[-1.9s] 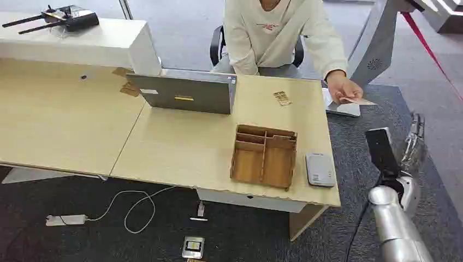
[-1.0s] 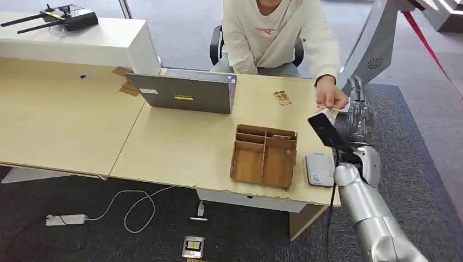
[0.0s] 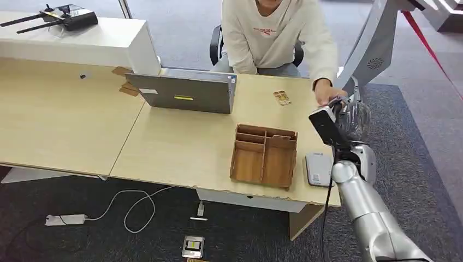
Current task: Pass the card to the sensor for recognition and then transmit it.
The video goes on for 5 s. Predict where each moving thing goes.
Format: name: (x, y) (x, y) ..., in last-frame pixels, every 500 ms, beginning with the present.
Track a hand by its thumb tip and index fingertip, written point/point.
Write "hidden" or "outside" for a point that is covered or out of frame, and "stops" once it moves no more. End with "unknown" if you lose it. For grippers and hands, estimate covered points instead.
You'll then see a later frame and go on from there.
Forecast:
brown patterned card: (328, 114) (331, 114) (350, 131) hidden hidden hidden hidden hidden hidden hidden hidden
robot hand: (326, 118)/(329, 109) (329, 117)/(332, 108) (349, 134)/(353, 127) (350, 152)/(354, 148) (340, 152)/(344, 147) (329, 150)/(332, 146) (317, 153)/(321, 149) (317, 156)/(321, 152) (316, 159)/(320, 156) (323, 153)/(327, 149) (341, 129)/(345, 124)
human hand on the right: (328, 106)/(338, 103) (280, 53)/(279, 48) (270, 55)/(268, 61) (265, 54)/(263, 61) (263, 55)/(260, 62) (262, 56)/(260, 63) (262, 57)/(259, 64) (262, 58)/(259, 65) (261, 59)/(258, 66) (261, 59)/(258, 67) (271, 52)/(268, 58)

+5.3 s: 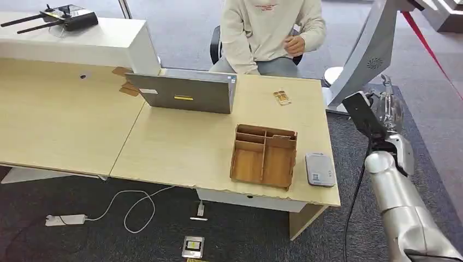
brown patterned card: hidden hidden hidden (303, 93) (298, 94) (294, 95) (290, 96) stops
robot hand: (359, 103)/(363, 98) (334, 93)/(338, 87) (310, 91)/(314, 84) (304, 99)/(311, 89) (313, 107)/(329, 87) (322, 115)/(347, 86) (328, 121)/(361, 84) (317, 122)/(346, 83) (299, 131)/(322, 94) (287, 139)/(305, 105) (281, 142)/(296, 110)
human hand on the left: outside outside outside outside outside outside (263, 57)/(261, 65) (269, 51)/(265, 60) stops
human hand on the right: (286, 41)/(285, 46) (315, 64)/(320, 74) (301, 87)/(311, 91) (297, 87)/(307, 93) (287, 74)/(293, 80) (277, 61)/(278, 68) (267, 51)/(265, 60) stops

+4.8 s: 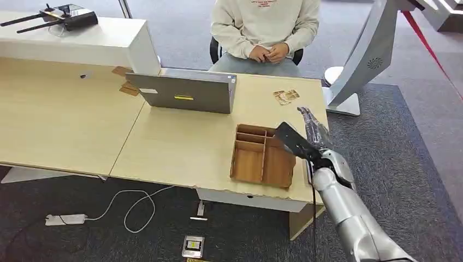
robot hand: (282, 141)/(298, 109) (279, 143)/(293, 111) (268, 143)/(280, 110) (263, 142)/(275, 109) (265, 143)/(277, 111) (266, 143)/(278, 111) (269, 141)/(281, 109) (274, 139)/(287, 106) stops

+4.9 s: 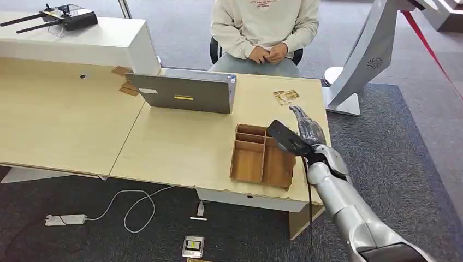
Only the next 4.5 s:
pale yellow card: hidden hidden hidden hidden (292, 112) (323, 69) (301, 81) (279, 93) (282, 94) (270, 62)
robot hand: (277, 140)/(289, 107) (275, 141)/(283, 117) (275, 140)/(280, 128) (277, 136)/(281, 130) (295, 110)/(298, 102) (330, 66)/(335, 58) (303, 82)/(307, 75) (276, 99)/(280, 91) (278, 102)/(282, 93) (287, 107)/(310, 64)
human hand on the left: (270, 54)/(266, 62) (270, 54)/(266, 62) (269, 54)/(266, 63) (269, 54)/(265, 63) (268, 56)/(265, 65) (266, 58)/(267, 67) (263, 61)/(262, 70) (260, 64)/(258, 72) stops
human hand on the right: (268, 53)/(265, 58) (268, 53)/(264, 58) (268, 53)/(264, 58) (269, 53)/(264, 59) (277, 50)/(273, 59) (303, 49)/(305, 57) (289, 68)/(294, 73) (275, 86)/(283, 88) (281, 88)/(289, 89) (276, 60)/(276, 65)

